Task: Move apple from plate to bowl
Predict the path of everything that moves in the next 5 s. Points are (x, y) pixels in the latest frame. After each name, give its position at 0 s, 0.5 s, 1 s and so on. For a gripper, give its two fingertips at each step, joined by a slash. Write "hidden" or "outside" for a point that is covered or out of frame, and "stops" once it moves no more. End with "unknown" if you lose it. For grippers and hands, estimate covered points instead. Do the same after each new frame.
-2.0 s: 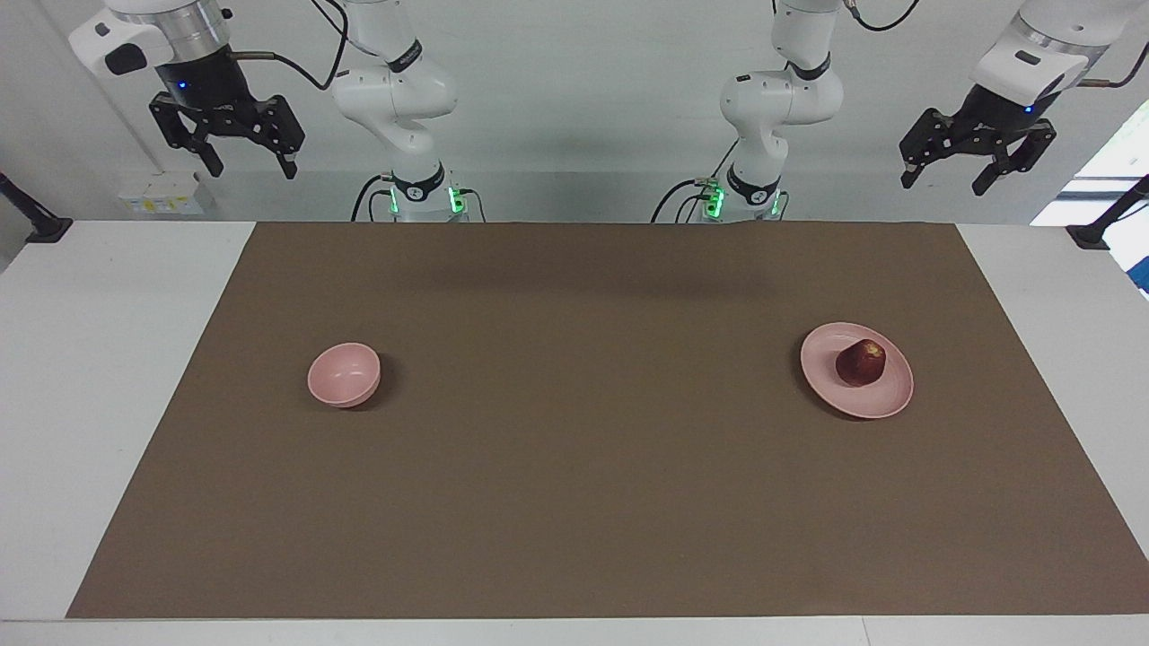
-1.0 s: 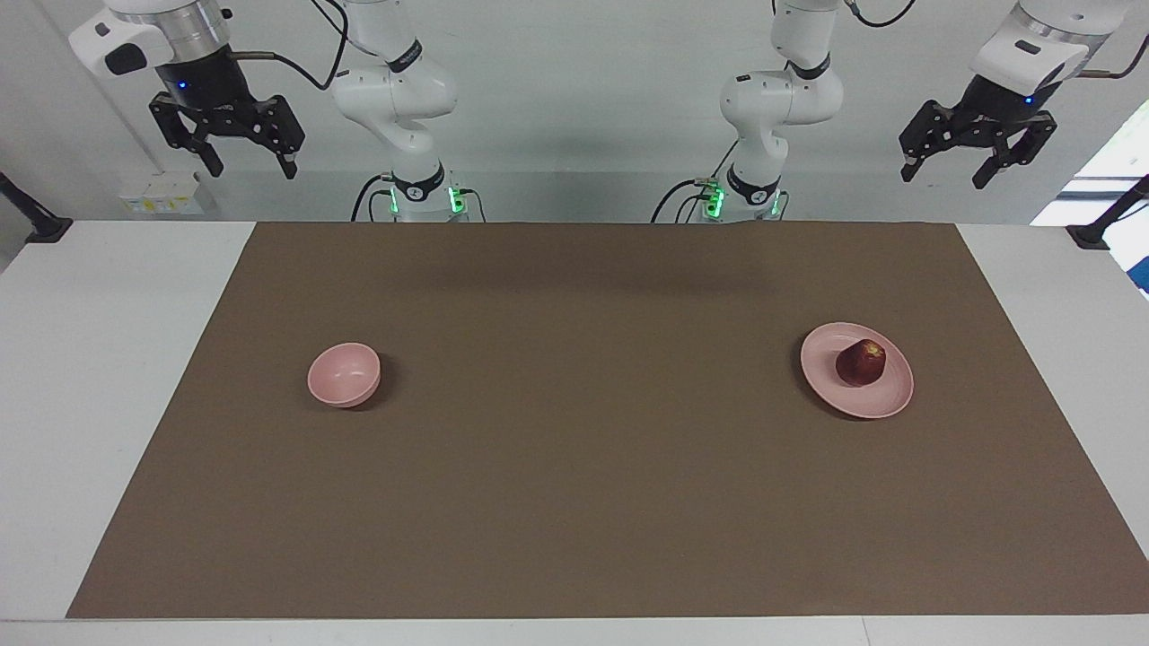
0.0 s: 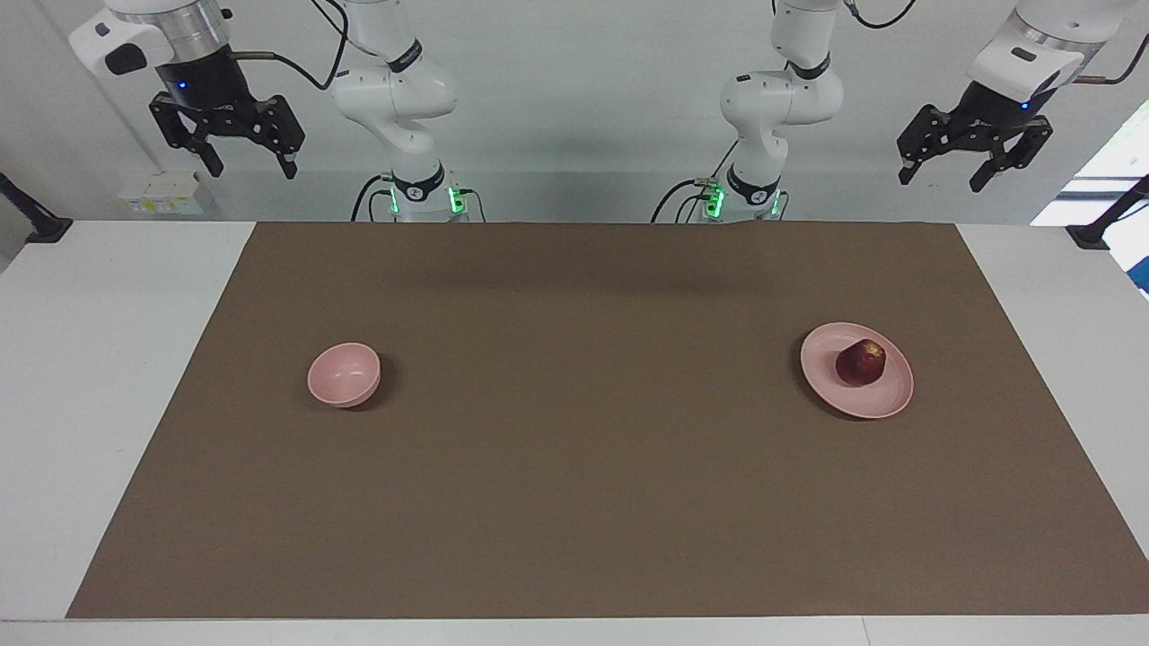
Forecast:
red apple: (860, 362) (860, 362) (860, 362) (860, 362) (861, 362) (862, 362) (853, 358) (794, 336) (731, 320) (651, 298) (588, 281)
robot's left gripper: (906, 183)/(971, 189) (889, 224)/(951, 230) (864, 287)/(921, 292) (858, 330)/(911, 335) (850, 362)/(900, 365) (847, 362)/(886, 365) (838, 353)/(877, 358) (785, 326)/(821, 336) (697, 308)/(727, 321) (617, 282)/(646, 302) (559, 264)/(584, 285)
robot's right gripper: (220, 171)/(289, 174) (219, 165)/(288, 167) (221, 162)/(291, 163) (246, 186)/(312, 186) (261, 201)/(325, 200) (266, 203)/(330, 201) (273, 204)/(336, 200) (311, 205)/(368, 198) (397, 225)/(445, 225) (460, 226)/(493, 243) (495, 245)/(517, 277)

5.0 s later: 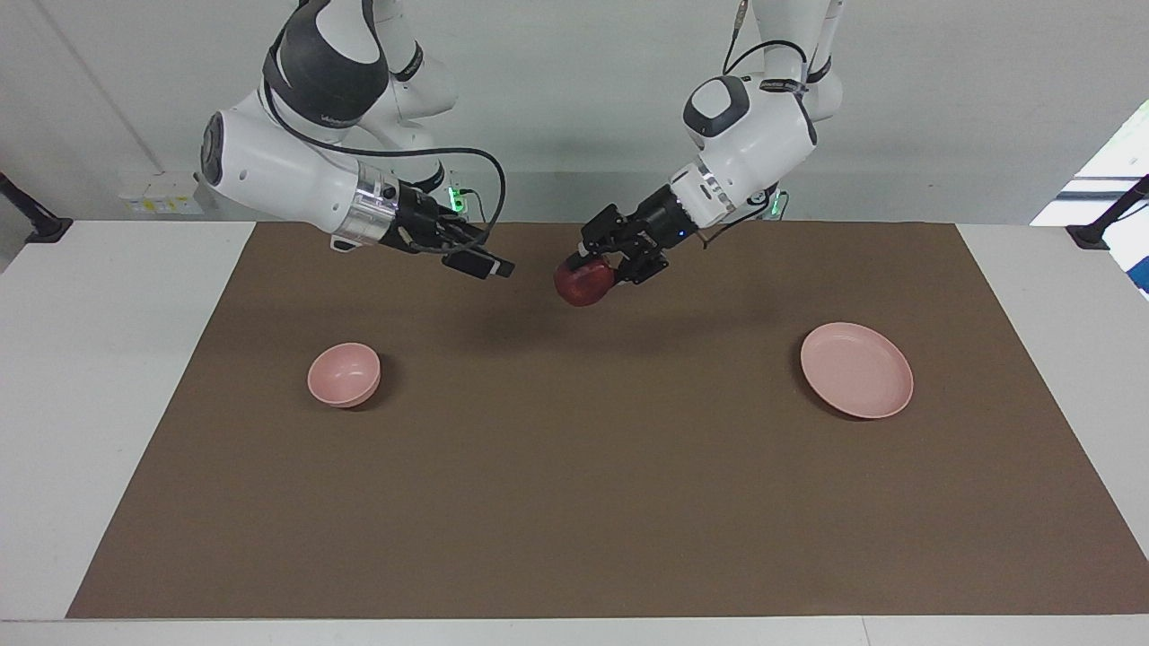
red apple: (583, 280) (551, 265) (546, 260) (549, 254) (549, 253) (549, 253) (543, 253) (488, 267) (414, 307) (378, 333) (351, 362)
robot's left gripper: (556, 262)/(581, 284) (540, 252)/(565, 274) (533, 245)/(558, 269) (535, 245)/(560, 269) (534, 244)/(559, 268) (534, 243)/(559, 267) (556, 248)/(586, 279) (609, 282)/(639, 307) (695, 312)/(740, 325) (801, 311)/(852, 314) (866, 294)/(926, 297)
robot's right gripper: (497, 246)/(518, 278) (505, 245)/(525, 280) (514, 249)/(534, 284) (534, 243)/(558, 276) (538, 246)/(558, 274) (539, 246)/(558, 273) (538, 244)/(557, 272) (492, 254)/(512, 278) (410, 301)/(443, 310) (345, 352)/(388, 349) (318, 379)/(361, 372)

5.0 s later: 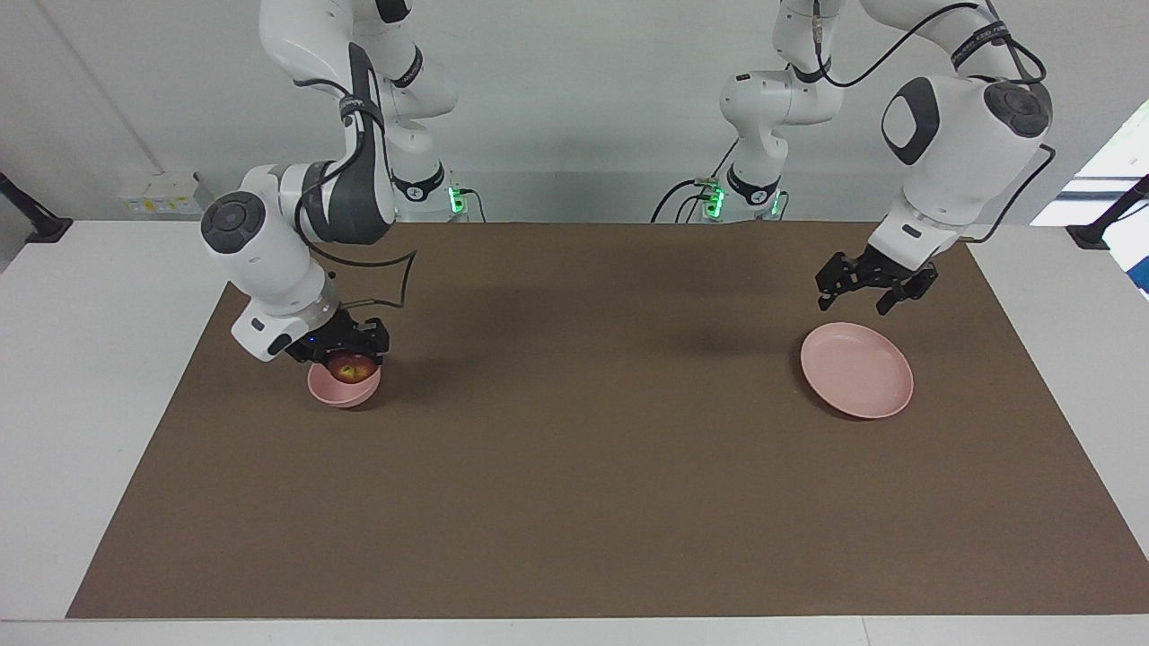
robot's left gripper: (863, 297)/(922, 300) (895, 245)/(961, 248) (910, 214)/(976, 216) (909, 209)/(975, 210) stops
robot's right gripper: (319, 378)/(363, 371) (323, 380)/(365, 372) (324, 383)/(366, 376) (325, 387)/(366, 380) (326, 386)/(367, 379) (320, 385)/(368, 377) (317, 384)/(368, 376) (314, 349)/(368, 348) (282, 282)/(341, 282) (259, 215)/(324, 215) (258, 203)/(322, 203)

